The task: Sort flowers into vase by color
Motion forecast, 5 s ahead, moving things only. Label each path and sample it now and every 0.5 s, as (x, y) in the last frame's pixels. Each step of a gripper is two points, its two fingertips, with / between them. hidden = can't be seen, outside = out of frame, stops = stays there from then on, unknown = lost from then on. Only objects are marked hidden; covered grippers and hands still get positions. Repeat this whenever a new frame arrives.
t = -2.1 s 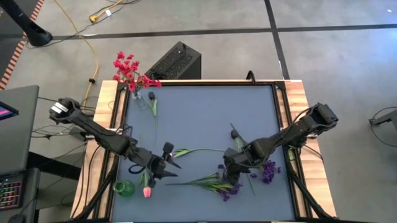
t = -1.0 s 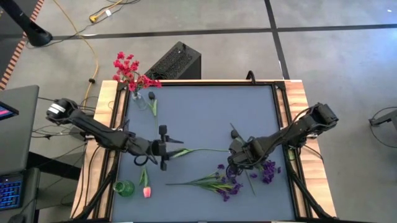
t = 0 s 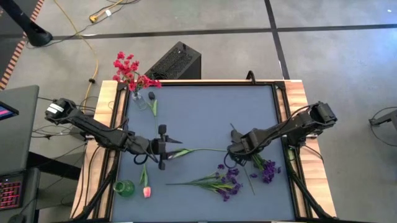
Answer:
pink tulip: (193, 151) (193, 151) (193, 151) (193, 151) (194, 152) (196, 153) (198, 152) (199, 153) (199, 153) (199, 140) (197, 134)
robot's left gripper: (182, 144)/(182, 151) (182, 145)/(182, 152) (179, 143)/(178, 150) (178, 144)/(178, 150) (178, 144)/(178, 150) (178, 144)/(178, 150) (178, 144)/(178, 150) (178, 144)/(178, 150) (178, 144)/(178, 150) (179, 150)/(177, 157) (181, 152)/(179, 159)
robot's right gripper: (244, 152)/(250, 144) (244, 159)/(249, 150) (203, 157)/(206, 147) (197, 153)/(198, 145) (205, 151)/(205, 151) (206, 151)/(206, 151) (206, 154)/(208, 149) (206, 157)/(208, 149) (209, 157)/(209, 157) (211, 143)/(211, 143) (206, 137)/(206, 137)

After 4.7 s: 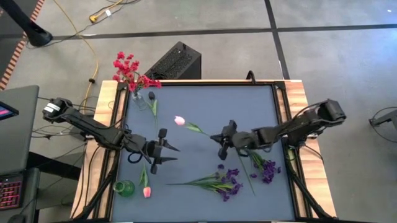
pink tulip: (198, 131) (195, 136) (191, 139) (186, 142) (185, 143) (184, 142) (179, 139) (161, 124) (145, 107) (140, 100) (139, 95)
robot's left gripper: (179, 152)/(178, 159) (182, 150)/(181, 157) (192, 141)/(192, 148) (193, 142)/(192, 150) (192, 144)/(192, 150) (192, 145)/(192, 146) (192, 144)/(192, 144) (167, 126)/(167, 126) (151, 105)/(151, 105) (139, 95)/(139, 95) (137, 92)/(137, 92)
robot's right gripper: (211, 137)/(211, 137) (203, 142)/(203, 142) (195, 148)/(195, 148) (194, 148)/(194, 148) (194, 146)/(194, 146) (194, 147)/(194, 145) (195, 151)/(194, 142) (200, 153)/(200, 142) (201, 152)/(201, 140) stops

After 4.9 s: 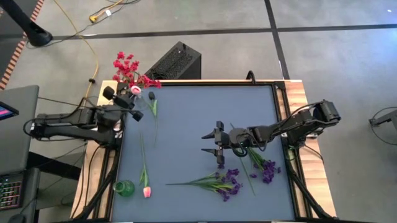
pink tulip: (138, 95) (139, 95) (139, 95) (138, 95) (136, 94) (134, 95) (132, 95) (134, 94) (136, 94) (146, 98) (162, 106)
red flower bunch: (134, 79) (134, 79) (134, 79) (132, 78) (137, 71) (155, 82) (158, 104) (146, 126) (142, 135) stops
robot's left gripper: (136, 92)/(136, 92) (136, 90)/(136, 90) (134, 88)/(134, 88) (134, 91)/(134, 91) (134, 91)/(134, 91) (134, 92)/(134, 92) (134, 92)/(134, 92) (134, 92)/(134, 92) (134, 92)/(134, 92) (141, 93)/(141, 93) (165, 109)/(165, 109)
robot's right gripper: (201, 150)/(202, 138) (201, 149)/(202, 138) (201, 147)/(202, 136) (202, 147)/(202, 136) (202, 147)/(202, 136) (202, 146)/(202, 135) (202, 146)/(202, 135) (202, 146)/(202, 135) (202, 146)/(202, 135) (201, 146)/(202, 135) (196, 135)/(196, 124)

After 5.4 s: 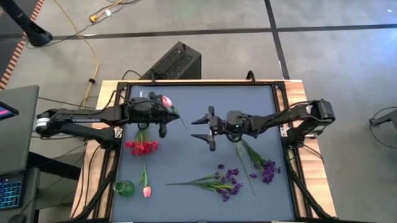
pink tulip: (175, 111) (176, 112) (176, 113) (176, 113) (176, 116) (176, 117) (185, 107) (202, 104) (205, 119) (205, 123) (205, 125)
robot's left gripper: (180, 116)/(180, 116) (180, 119)/(180, 119) (180, 118)/(180, 118) (181, 118)/(181, 118) (181, 119)/(181, 119) (179, 119)/(179, 123) (158, 110)/(159, 119) (138, 95)/(144, 101) (138, 99)/(145, 102) (140, 101)/(147, 103) (140, 102)/(147, 104)
robot's right gripper: (191, 135)/(191, 124) (182, 129)/(184, 118) (181, 128)/(183, 118) (181, 124)/(183, 117) (182, 122)/(182, 122) (183, 122)/(183, 122) (188, 111)/(188, 110) (204, 108)/(204, 107) (208, 121)/(208, 120) stops

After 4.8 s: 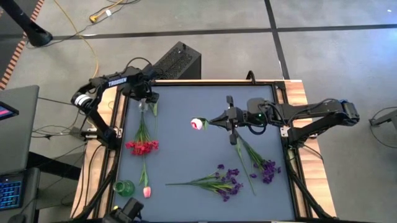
pink tulip: (205, 123) (205, 127) (205, 128) (205, 128) (205, 130) (205, 131) stops
robot's left gripper: (140, 102)/(147, 104) (140, 103)/(147, 105) (139, 92)/(146, 95) (142, 93)/(143, 100) (140, 99)/(134, 104) (145, 100)/(137, 104) (146, 103)/(138, 108) (145, 102)/(133, 106) (149, 103)/(137, 106) (151, 102)/(140, 105) (151, 103)/(143, 105)
robot's right gripper: (209, 123)/(209, 122) (209, 127)/(209, 126) (210, 129)/(210, 128) (210, 129)/(210, 128) (210, 129)/(210, 128) (210, 130)/(210, 129) (210, 130)/(210, 129) (211, 132)/(211, 131) stops

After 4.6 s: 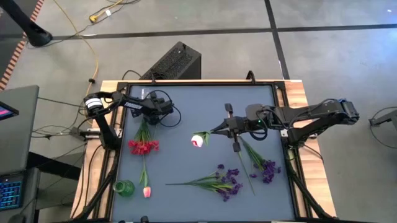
pink tulip: (205, 134) (205, 134) (205, 134) (205, 134) (206, 133) (213, 131) (208, 125) (208, 118) stops
red flower bunch: (143, 135) (147, 137) (151, 139) (166, 144) (169, 138) (157, 111) (171, 110) (180, 108) (179, 99) (179, 102) (180, 106)
clear glass vase: (146, 101) (148, 102) (150, 102) (159, 110) (162, 114) (163, 115) (174, 118) (183, 122) (179, 111) stops
black tulip: (154, 115) (156, 115) (157, 115) (164, 116) stops
robot's left gripper: (151, 102)/(140, 105) (151, 103)/(143, 105) (155, 106)/(147, 109) (160, 110)/(154, 115) (166, 112)/(164, 121) (171, 109)/(173, 117) (179, 126)/(180, 131) (186, 114)/(188, 121) (180, 106)/(183, 112) (181, 107)/(184, 114) (180, 108)/(183, 117)
robot's right gripper: (211, 133)/(210, 132) (211, 134)/(210, 132) (211, 134)/(210, 132) (210, 133)/(210, 132) (209, 132)/(209, 131) (213, 129)/(213, 128) (199, 125)/(199, 124) (199, 122)/(199, 121) stops

